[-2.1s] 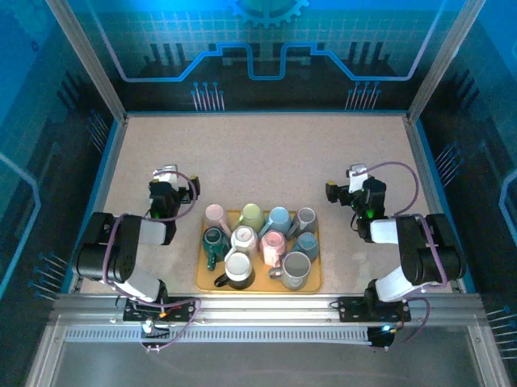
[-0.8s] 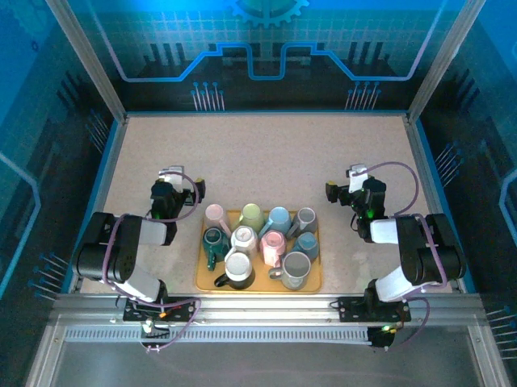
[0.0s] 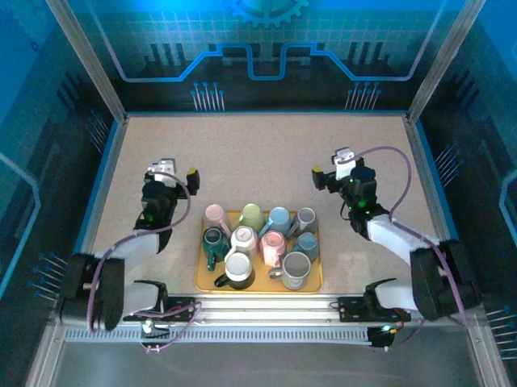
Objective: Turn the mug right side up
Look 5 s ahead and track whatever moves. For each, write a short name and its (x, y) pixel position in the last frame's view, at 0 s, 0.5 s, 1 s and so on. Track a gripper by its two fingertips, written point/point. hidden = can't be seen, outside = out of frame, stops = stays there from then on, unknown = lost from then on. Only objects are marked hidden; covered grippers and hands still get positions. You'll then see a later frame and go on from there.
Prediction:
dark green mug: (215, 245) (215, 245) (215, 245) (215, 245) (215, 245) (215, 245) (214, 245) (211, 245) (206, 237) (220, 206) (242, 171)
robot's left gripper: (162, 170)/(191, 169) (192, 163)/(223, 173) (182, 214)/(212, 214) (192, 230)/(222, 230) (199, 239)/(225, 237) (201, 244)/(226, 239) (201, 247)/(223, 242) (197, 246)/(221, 241) (188, 239)/(212, 234) (202, 210)/(222, 207) (242, 177)/(246, 171)
robot's right gripper: (319, 167)/(347, 158) (297, 162)/(330, 146) (308, 207)/(337, 196) (301, 234)/(327, 223) (301, 239)/(326, 228) (302, 242)/(327, 231) (302, 241)/(326, 231) (303, 239)/(329, 230) (306, 235)/(329, 225) (293, 227)/(312, 216) (265, 203)/(272, 197)

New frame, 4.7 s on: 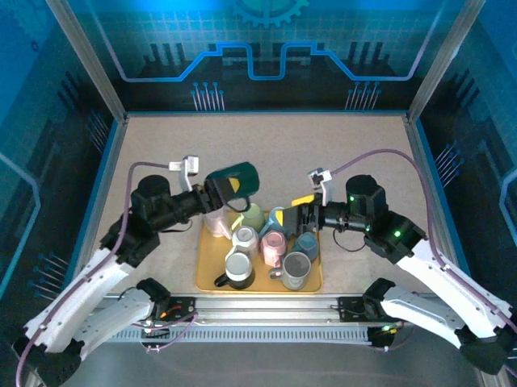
dark green mug: (235, 182) (246, 164) (245, 165) (242, 164) (240, 157) (233, 147) (233, 146) (235, 149) (233, 152) (230, 154) (229, 155)
robot's left gripper: (225, 186)/(237, 183) (242, 168)/(242, 164) (243, 170)/(241, 167) (240, 173)/(238, 170) (201, 183)/(223, 180) (186, 192)/(215, 191) (178, 193)/(208, 193) stops
robot's right gripper: (278, 213)/(292, 204) (262, 199)/(268, 194) (258, 186)/(262, 183) (255, 183)/(255, 183) (255, 171)/(257, 171) (241, 154)/(244, 153) (240, 153)/(242, 152) (245, 153)/(247, 152) (240, 158)/(242, 156) (237, 161)/(239, 160) (237, 162)/(239, 160)

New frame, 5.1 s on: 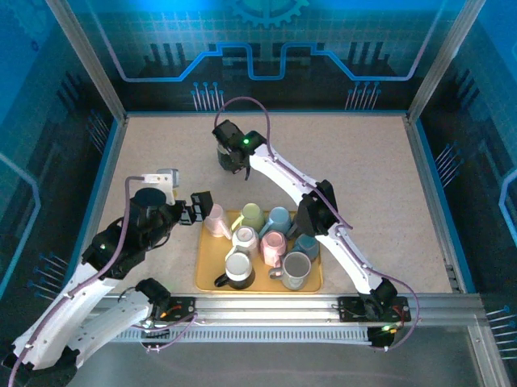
white mug: (245, 243) (245, 243) (245, 243) (245, 243) (245, 243) (245, 243) (245, 243) (245, 243) (242, 241) (243, 222) (242, 207)
robot's left gripper: (178, 192)/(208, 192) (177, 192)/(208, 192) (178, 192)/(209, 192) (180, 193)/(210, 192) (205, 201)/(233, 209) (233, 220)/(257, 236) (232, 229)/(254, 244) (234, 234)/(255, 248) (235, 234)/(253, 246) (232, 216)/(251, 227) (225, 201)/(245, 211)
robot's right gripper: (237, 162)/(239, 160) (234, 163)/(240, 159) (226, 165)/(235, 160) (220, 169)/(236, 161) (234, 152)/(255, 143) (284, 163)/(307, 156) (297, 182)/(319, 171) (297, 187)/(318, 177) (298, 188)/(317, 178) (300, 188)/(319, 178) (291, 194)/(309, 183)

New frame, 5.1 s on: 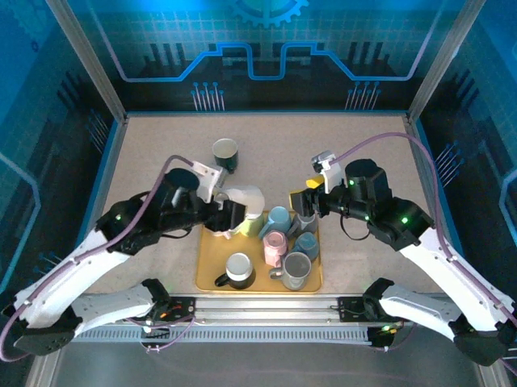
white mug: (242, 204) (242, 182) (248, 162) (250, 167) (251, 173) (268, 159) (276, 150) (268, 152) (260, 154) (254, 156) (252, 156)
robot's left gripper: (225, 199)/(245, 207) (226, 188)/(238, 188) (237, 165)/(238, 164) (241, 170)/(240, 169) (226, 188)/(232, 189) (204, 198)/(225, 200) (191, 199)/(217, 202) (190, 200)/(217, 205) stops
robot's right gripper: (291, 194)/(307, 184) (277, 201)/(289, 194) (266, 194)/(267, 190) (261, 185)/(260, 185) (262, 191)/(263, 191) (275, 177)/(278, 176) (282, 166)/(286, 165) (272, 158)/(276, 157) (261, 163)/(265, 162) (257, 167)/(260, 166) (253, 168)/(260, 165)

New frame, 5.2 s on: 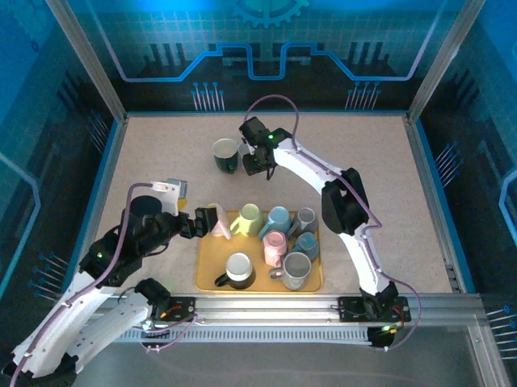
salmon pink mug: (275, 248) (275, 248) (275, 248) (274, 248) (273, 248) (272, 248) (270, 248) (267, 248) (260, 239) (246, 226) (241, 218)
robot's left gripper: (188, 201)/(216, 207) (192, 202)/(220, 209) (237, 228)/(262, 245) (256, 232)/(287, 236) (253, 239)/(285, 237) (253, 244)/(282, 239) (256, 244)/(280, 239) (255, 243)/(277, 239) (247, 229)/(271, 224) (231, 217)/(253, 214) (227, 209)/(244, 214)
robot's right gripper: (251, 169)/(263, 164) (255, 158)/(271, 152) (287, 174)/(305, 167) (308, 191)/(325, 188) (319, 192)/(335, 190) (318, 197)/(334, 194) (316, 201)/(332, 197) (316, 201)/(332, 197) (316, 201)/(332, 197) (316, 201)/(331, 198) (301, 207)/(315, 202)

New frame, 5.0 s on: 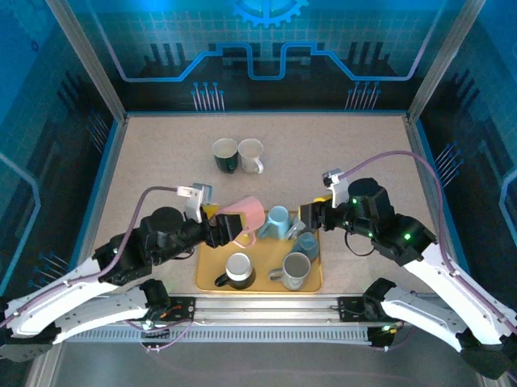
salmon pink mug: (241, 218) (249, 213) (256, 208) (259, 204) (259, 201) (267, 191) (285, 168) (293, 153) (286, 149) (282, 154) (279, 157)
robot's left gripper: (227, 208)/(244, 214) (241, 203)/(254, 213) (242, 195)/(250, 207) (249, 195)/(255, 205) (247, 192)/(251, 200) (243, 196)/(249, 207) (220, 191)/(243, 203) (214, 198)/(241, 214) (208, 197)/(236, 214) (204, 196)/(232, 211) (202, 194)/(231, 209)
robot's right gripper: (300, 207)/(314, 202) (287, 218)/(299, 211) (285, 224)/(290, 219) (274, 220)/(274, 215) (268, 219)/(268, 217) (273, 217)/(274, 216) (292, 182)/(296, 181) (299, 166)/(303, 165) (290, 164)/(294, 162) (285, 169)/(289, 168) (282, 170)/(285, 169)

